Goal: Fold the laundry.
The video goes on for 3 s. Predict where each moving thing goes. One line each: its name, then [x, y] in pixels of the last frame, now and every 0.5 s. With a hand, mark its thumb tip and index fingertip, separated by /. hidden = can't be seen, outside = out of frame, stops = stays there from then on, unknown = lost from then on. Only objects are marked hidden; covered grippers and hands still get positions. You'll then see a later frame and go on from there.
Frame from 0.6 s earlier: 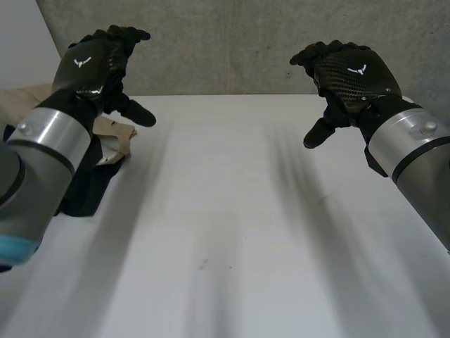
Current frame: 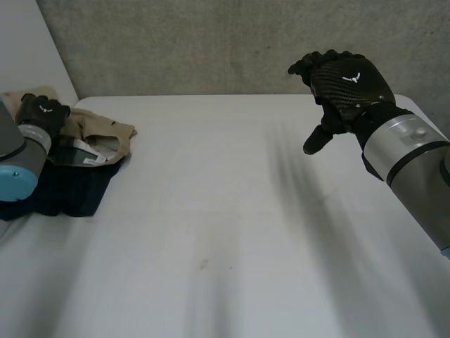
khaki shorts: [69, 127] [124, 150] [180, 172] [236, 194] [231, 189] [234, 154] [238, 119]
left robot hand: [65, 128]/[68, 109] [99, 157]/[106, 121] [134, 185]/[143, 134] [169, 214]/[181, 146] [161, 204]/[173, 136] [167, 139]/[174, 98] [173, 73]/[175, 60]
right robot hand: [307, 150]/[290, 71] [310, 180]/[287, 106] [314, 210]/[284, 142] [317, 240]/[281, 177] [302, 216]/[282, 177] [304, 143]/[289, 105] [307, 70]/[296, 32]

